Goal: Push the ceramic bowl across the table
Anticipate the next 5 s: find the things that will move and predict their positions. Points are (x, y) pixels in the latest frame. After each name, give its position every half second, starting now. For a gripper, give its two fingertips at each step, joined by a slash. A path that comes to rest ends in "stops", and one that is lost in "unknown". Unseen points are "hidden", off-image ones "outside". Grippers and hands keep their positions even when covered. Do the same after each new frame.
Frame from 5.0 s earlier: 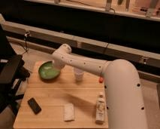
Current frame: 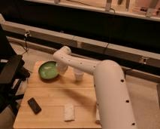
green ceramic bowl: (50, 71) (49, 70) (49, 70) (48, 70) (48, 70) (47, 70) (47, 70) (46, 70) (46, 70) (44, 69) (42, 69)
robot's right gripper: (63, 75)/(60, 74) (63, 76)/(60, 75) (63, 76)/(60, 75) (61, 75)/(58, 75) (61, 75)/(58, 74) (61, 75)/(58, 74) (60, 75)/(58, 74) (60, 75)/(57, 74) (60, 74)/(57, 74) (59, 74)/(56, 74) (56, 74)/(53, 74)

